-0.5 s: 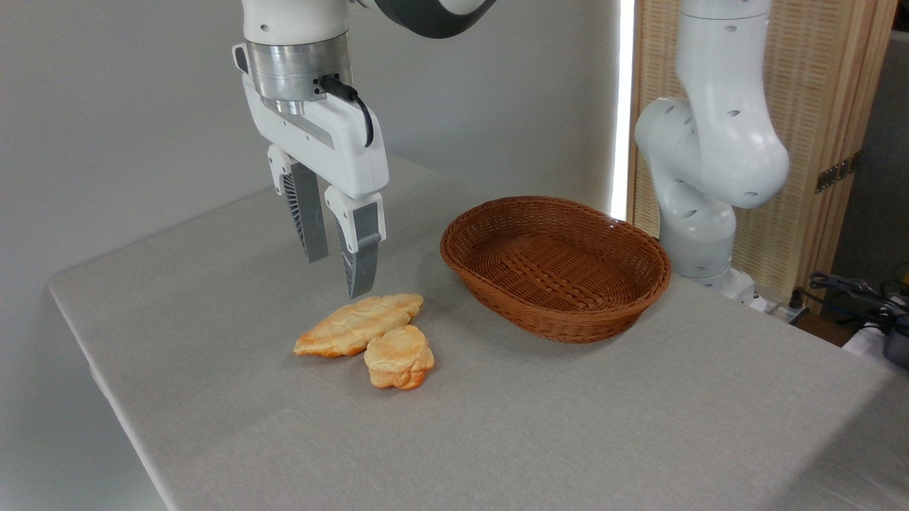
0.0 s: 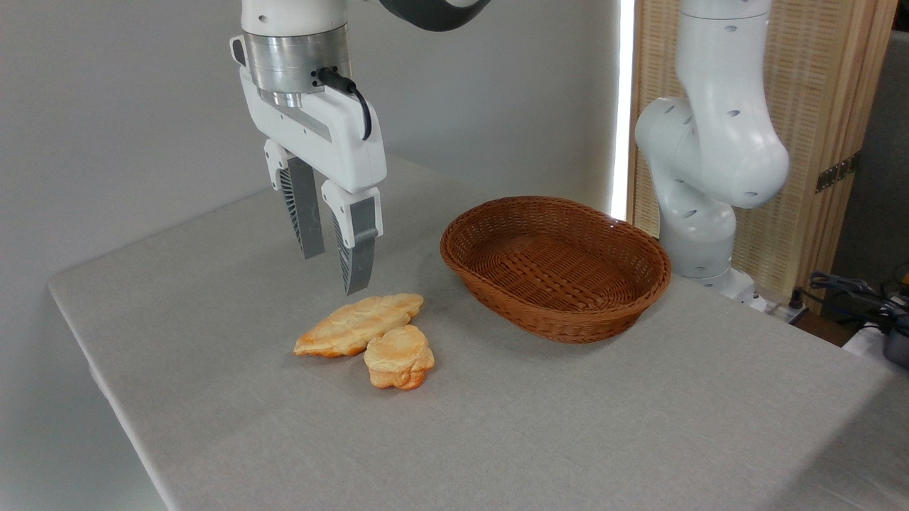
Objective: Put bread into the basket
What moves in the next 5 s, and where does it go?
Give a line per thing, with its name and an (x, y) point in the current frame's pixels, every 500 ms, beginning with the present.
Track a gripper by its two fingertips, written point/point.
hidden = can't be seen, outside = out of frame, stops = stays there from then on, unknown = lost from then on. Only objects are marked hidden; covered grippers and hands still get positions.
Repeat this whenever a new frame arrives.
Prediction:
robot gripper: (314, 255)/(357, 291) (314, 255)/(357, 291) (314, 255)/(357, 291) (314, 255)/(357, 291) (314, 255)/(357, 291) (315, 255)/(357, 291) (316, 255)/(359, 291) (318, 255)/(361, 291) (345, 274)/(389, 308) (382, 311)/(418, 349) (391, 334)/(416, 373)

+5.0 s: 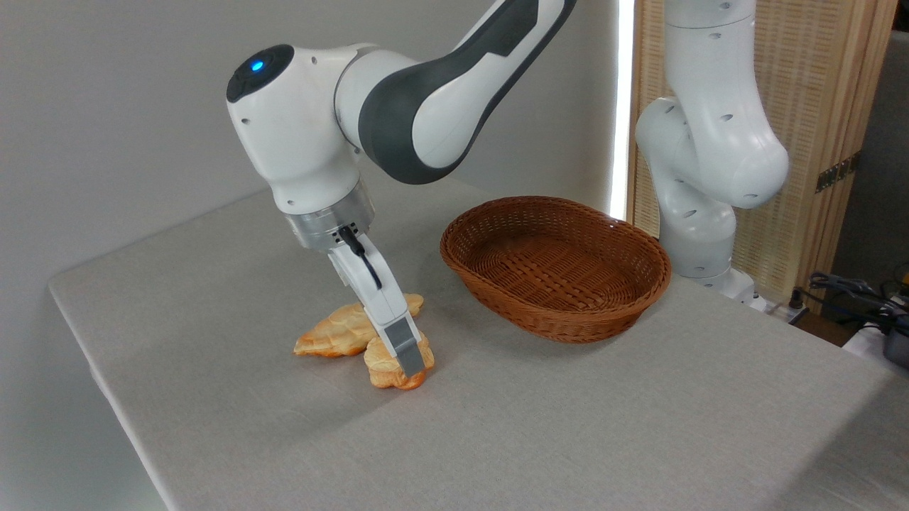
round bread roll: (399, 358) (399, 358) (399, 359) (396, 359) (417, 312) (438, 265) (484, 249) (526, 259) (532, 269) stops
robot gripper: (391, 334)/(416, 373) (391, 337)/(412, 373) (391, 340)/(408, 372) (388, 342)/(402, 369) (405, 296)/(425, 319) (422, 250)/(448, 269) (467, 236)/(497, 253) (507, 246)/(538, 263) (510, 252)/(545, 272) (489, 244)/(532, 272) (403, 221)/(445, 253)

